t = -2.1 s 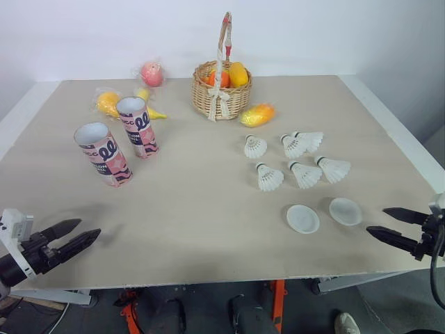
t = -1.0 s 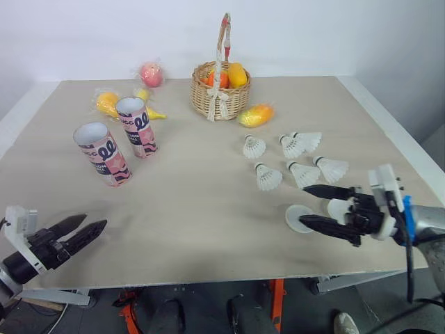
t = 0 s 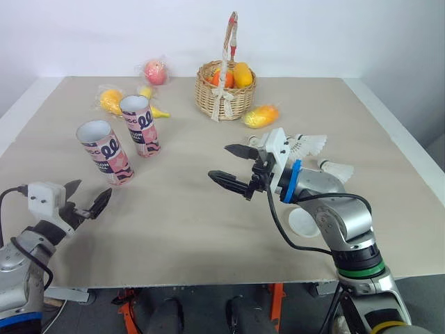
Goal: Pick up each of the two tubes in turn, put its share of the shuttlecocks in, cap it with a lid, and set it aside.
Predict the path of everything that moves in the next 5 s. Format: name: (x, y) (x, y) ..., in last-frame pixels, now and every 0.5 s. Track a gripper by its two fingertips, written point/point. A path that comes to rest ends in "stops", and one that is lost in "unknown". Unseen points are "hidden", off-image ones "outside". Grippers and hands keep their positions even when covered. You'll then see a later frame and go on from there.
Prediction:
pink shuttlecock tube: (106, 153) (111, 151) (115, 149) (117, 150) (129, 157) (153, 177) (158, 181) (162, 186) (161, 189) stops
pink shuttlecock tube: (140, 126) (144, 125) (144, 125) stops
white shuttlecock: (272, 178) (275, 180) (276, 180) (277, 180) (279, 180) (279, 180) (280, 180) (274, 176) (238, 159) (193, 163) (171, 180)
white shuttlecock: (308, 177) (311, 179) (312, 180) (314, 180) (317, 181) (316, 181) (317, 181) (317, 181) (315, 181) hidden hidden
left gripper: (81, 180)/(111, 189) (103, 164)/(129, 174) (111, 156)/(140, 165) (113, 153)/(139, 160) (126, 157)/(143, 173) (149, 177)/(152, 199) (152, 181)/(157, 202) (156, 185)/(161, 206) (155, 189)/(161, 211) stops
right gripper: (224, 147)/(208, 173) (225, 153)/(209, 182) (226, 153)/(210, 182) (232, 157)/(215, 186) (251, 172)/(233, 197) (275, 189)/(248, 198) (278, 184)/(251, 190) (274, 179)/(259, 181) (240, 165)/(234, 169) (197, 170)/(193, 176) (213, 162)/(205, 172)

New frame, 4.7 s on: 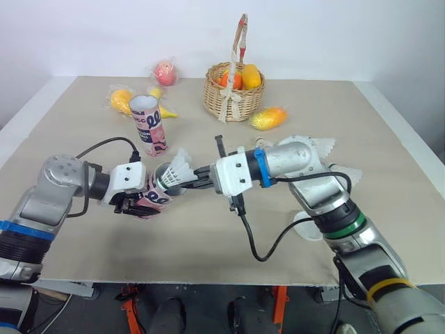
white shuttlecock: (177, 173) (166, 185) (163, 190) (163, 190) (163, 190) (162, 190) (163, 190) hidden hidden hidden hidden
white shuttlecock: (265, 150) (263, 149) (264, 149) (263, 148) (261, 128) (227, 143) (190, 169) (173, 182) (171, 186) stops
right gripper: (182, 179)/(179, 185) (234, 151)/(223, 163) (264, 144)/(244, 154) (263, 144)/(244, 150) (261, 131)/(251, 134) (233, 149)/(229, 154) (201, 174)/(198, 181) (223, 153)/(217, 171) (289, 158)/(275, 175) (330, 184)/(310, 191) (321, 187)/(304, 189)

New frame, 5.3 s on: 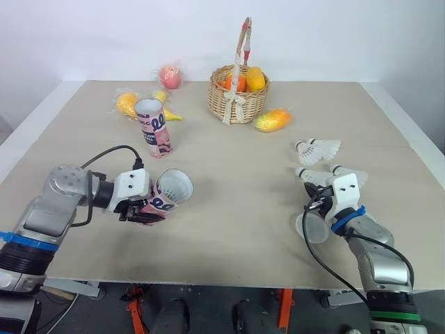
pink shuttlecock tube: (165, 196) (167, 196) (169, 196) (167, 196) (190, 195) (194, 193) (193, 193) (209, 196) (220, 197) (224, 196) (229, 195)
white shuttlecock: (315, 178) (273, 156) (191, 175) (179, 185) (200, 185) (206, 185) hidden hidden (225, 182) (228, 182) (232, 182)
left gripper: (161, 197)/(165, 219) (161, 197)/(166, 219) (164, 196)/(169, 217) (162, 196)/(167, 218) (184, 196)/(188, 218) (189, 195)/(193, 216) (190, 195)/(194, 216) (210, 196)/(213, 219) (223, 197)/(227, 221) (228, 197)/(232, 219) (233, 196)/(238, 217)
right gripper: (318, 186)/(305, 183) (276, 164)/(268, 168) (201, 178)/(197, 186) (178, 164)/(188, 198) (199, 148)/(201, 173) (197, 176)/(199, 181) (198, 185)/(200, 189) (255, 176)/(256, 183) (291, 175)/(292, 184) (296, 187)/(297, 194) (301, 199)/(302, 205)

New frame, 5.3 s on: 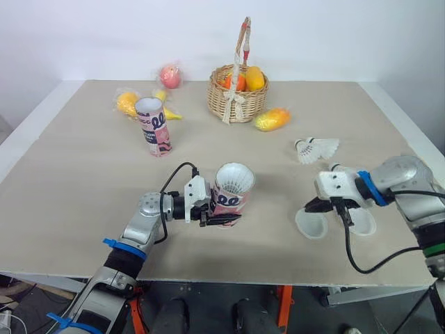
pink shuttlecock tube: (232, 195) (232, 195) (233, 196) (233, 197) (231, 197) (226, 195) (227, 194) (226, 194) (218, 193) (221, 193) (224, 193)
pink shuttlecock tube: (154, 127) (155, 127) (155, 127) (155, 127) (154, 128) (153, 129) (152, 128) (152, 128) (146, 133) (148, 131) (149, 129)
white round plastic lid: (311, 223) (266, 182) (240, 173) (237, 179) (234, 180) (228, 177) (229, 177) (227, 177) (218, 175) (222, 175) (225, 175)
left gripper: (236, 196)/(241, 216) (237, 195)/(243, 216) (237, 195)/(243, 216) (237, 196)/(242, 217) (235, 196)/(241, 217) (232, 195)/(238, 216) (232, 195)/(239, 216) (232, 195)/(238, 216) (225, 193)/(232, 213) (228, 192)/(234, 215) (230, 191)/(237, 217)
right gripper: (305, 207)/(305, 211) (259, 162)/(261, 166) (231, 155)/(233, 159) (225, 165)/(227, 169) (216, 155)/(225, 171) (212, 128)/(224, 158) (227, 143)/(228, 148) (221, 182)/(224, 186) (211, 179)/(214, 182) (232, 185)/(232, 200) (253, 191)/(249, 217)

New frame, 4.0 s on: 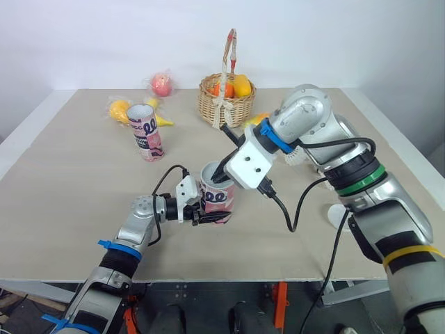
pink shuttlecock tube: (218, 193) (221, 193) (224, 193) (226, 192) (225, 192) (223, 193) (285, 161) (397, 133) (425, 161) stops
white round plastic lid: (218, 175) (222, 175) (225, 175) (227, 174) (225, 174) (224, 174) (294, 140) (419, 108) (444, 138) hidden hidden
left gripper: (225, 193)/(232, 213) (228, 192)/(234, 215) (230, 191)/(237, 217) (217, 193)/(223, 222) (188, 192)/(195, 225) (176, 181)/(185, 214) (200, 154)/(214, 186) (255, 126)/(272, 155) (264, 130)/(280, 158) (258, 136)/(274, 163) (236, 142)/(254, 166)
right gripper: (211, 179)/(214, 182) (232, 185)/(232, 200) (253, 191)/(249, 217) (256, 196)/(251, 228) (237, 196)/(231, 225) (224, 194)/(217, 218) (276, 163)/(261, 181) (387, 136)/(363, 147) (417, 167)/(393, 176) (411, 182)/(384, 191) (384, 185)/(358, 196)

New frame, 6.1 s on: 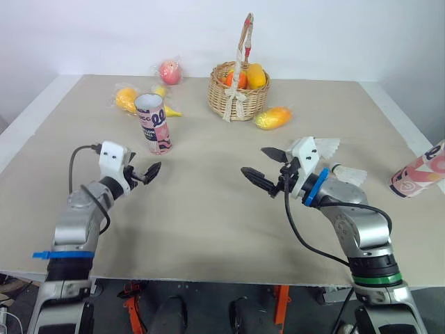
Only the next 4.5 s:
pink shuttlecock tube: (427, 167) (427, 167) (427, 167) (427, 167) (427, 167) (427, 167) (425, 166) (422, 164) (418, 162) (414, 159)
pink shuttlecock tube: (154, 124) (155, 124) (156, 123) (156, 123) (155, 122) (178, 146) (188, 165) (187, 176) (185, 187) (183, 192)
left gripper: (136, 152)/(161, 162) (139, 145)/(165, 154) (142, 138)/(169, 146) (145, 131)/(174, 138) (144, 130)/(169, 136) (167, 149)/(178, 164) (178, 166)/(181, 185) (178, 176)/(178, 196) (177, 186)/(176, 207) (175, 191)/(172, 212)
right gripper: (261, 149)/(241, 169) (264, 149)/(243, 169) (267, 149)/(245, 169) (270, 150)/(248, 169) (272, 150)/(249, 170) (304, 163)/(280, 184) (316, 164)/(292, 184) (310, 157)/(286, 171) (304, 149)/(281, 158) (298, 145)/(281, 150)

